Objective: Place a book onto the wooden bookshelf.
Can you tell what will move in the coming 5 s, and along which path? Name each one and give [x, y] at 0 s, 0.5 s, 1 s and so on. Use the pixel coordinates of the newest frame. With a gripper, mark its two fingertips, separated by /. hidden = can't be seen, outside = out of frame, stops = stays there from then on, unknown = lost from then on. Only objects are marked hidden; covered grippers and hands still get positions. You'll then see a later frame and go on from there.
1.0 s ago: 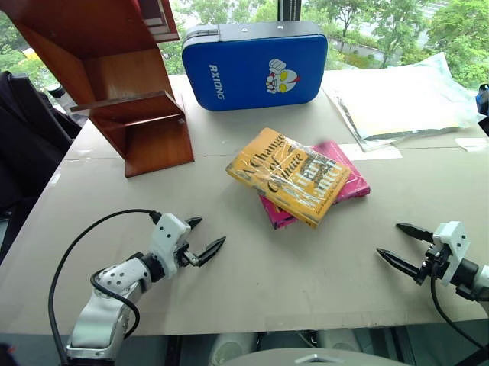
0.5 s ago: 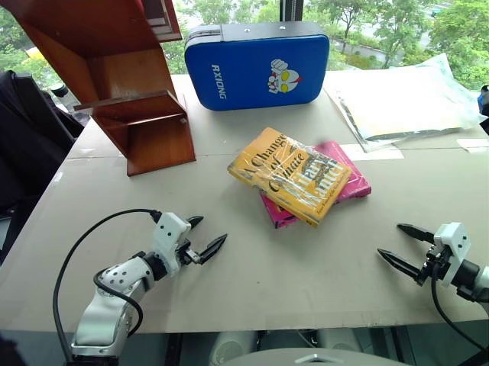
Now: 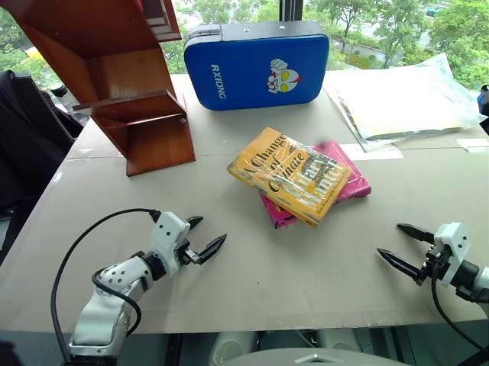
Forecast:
yellow hardcover book: [290, 175] [286, 172] [280, 172] [272, 177] [264, 182] [263, 182] [263, 182] [256, 184] [264, 183] stops
pink book: [307, 183] [304, 181] [299, 181] [290, 184] [289, 182] [289, 182] [289, 182] [291, 182] [296, 182] stops
left gripper: [203, 217]/[227, 234] [212, 202]/[232, 228] [201, 180]/[222, 213] [175, 188]/[199, 223] [173, 188]/[197, 223] [172, 189]/[195, 224] [170, 191]/[193, 225] [170, 192]/[193, 224] [192, 214]/[213, 226] [234, 193]/[229, 205] [259, 192]/[251, 206]
right gripper: [377, 248]/[397, 224] [357, 192]/[372, 175] [345, 140]/[348, 137] [318, 157]/[320, 152] [304, 175]/[305, 171] [307, 171]/[308, 166] [312, 167]/[313, 163] [300, 181]/[302, 176] [332, 183]/[340, 161] [353, 231]/[366, 190] [360, 238]/[376, 199]

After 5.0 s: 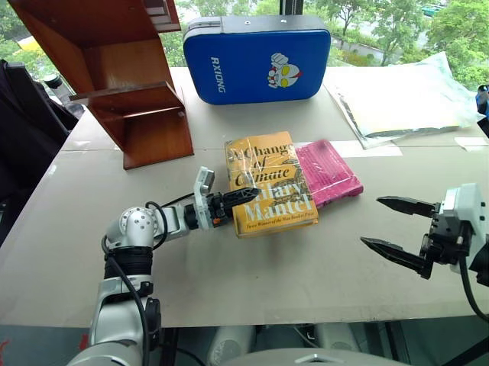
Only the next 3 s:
yellow hardcover book: [267, 182] [253, 185] [210, 133] [165, 83] [131, 63] [129, 71] [127, 79]
left gripper: [261, 191]/[251, 206] [244, 200]/[241, 207] [198, 145]/[197, 153] [150, 89]/[153, 96] [111, 63]/[116, 71] [97, 67]/[101, 78] [83, 72]/[86, 84]
right gripper: [360, 238]/[376, 199] [361, 237]/[377, 197] [356, 195]/[371, 158] [349, 143]/[364, 109] [342, 113]/[356, 83] [339, 117]/[355, 87] [335, 122]/[353, 92]

